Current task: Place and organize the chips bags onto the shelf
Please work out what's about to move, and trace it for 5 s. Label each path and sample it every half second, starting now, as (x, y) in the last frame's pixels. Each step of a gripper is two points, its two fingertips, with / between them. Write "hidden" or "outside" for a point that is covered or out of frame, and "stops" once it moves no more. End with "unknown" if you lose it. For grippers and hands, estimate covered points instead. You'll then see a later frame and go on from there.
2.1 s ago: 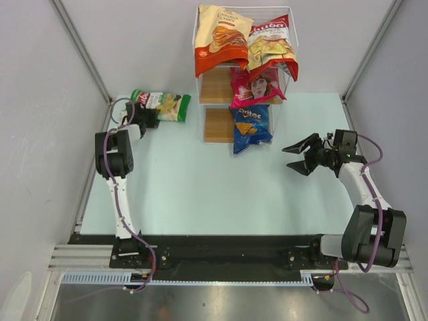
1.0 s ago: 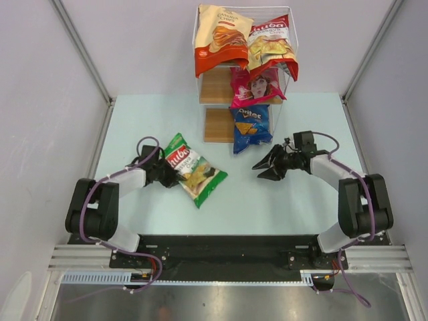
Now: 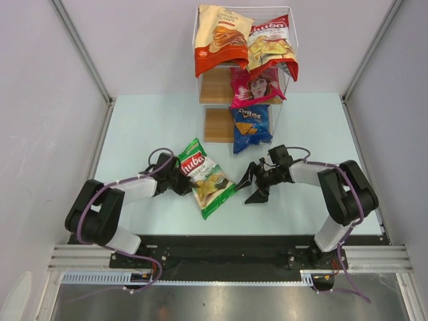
green Chuba cassava chips bag: (206, 179) (207, 181) (203, 186) (201, 188) (215, 167) (234, 149) (242, 132) (237, 127) (228, 118) (223, 119) (218, 114)
robot's left gripper: (198, 186)/(198, 186) (202, 189)/(202, 189) (199, 197)/(199, 197) (198, 200)/(199, 197) (163, 197)/(172, 183) (163, 202)/(173, 187) (164, 199)/(174, 185) (164, 200)/(175, 186) (163, 198)/(174, 184) (161, 201)/(173, 186) (161, 202)/(173, 187)
robot's right gripper: (234, 190)/(244, 202) (216, 197)/(228, 209) (208, 195)/(218, 208) (211, 203)/(212, 203) (235, 184)/(236, 185) (250, 170)/(251, 171) (247, 148)/(248, 150) (239, 142)/(239, 143) (224, 123)/(223, 125) (221, 131)/(221, 132) (218, 114)/(217, 126)

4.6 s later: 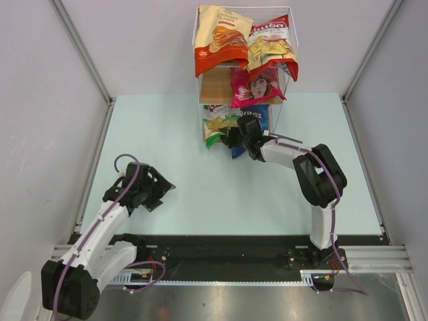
green Chuba cassava chips bag: (221, 120) (217, 111) (225, 108) (222, 116) (223, 122) (222, 128) stops
robot's left gripper: (161, 201)/(173, 186) (161, 202)/(172, 187) (161, 201)/(173, 186) (162, 202)/(173, 187) (162, 202)/(173, 187) (162, 202)/(173, 187) (162, 201)/(174, 187) (164, 196)/(177, 183) (165, 196)/(177, 183) (165, 195)/(178, 182) (164, 187)/(177, 173)
robot's right gripper: (220, 130)/(220, 134) (219, 119)/(218, 125) (228, 124)/(228, 124) (226, 128)/(226, 128) (226, 128)/(225, 137) (222, 133)/(225, 150) (237, 129)/(241, 145) (239, 133)/(239, 133) (236, 132)/(236, 132) (233, 128)/(233, 128) (236, 114)/(235, 122)

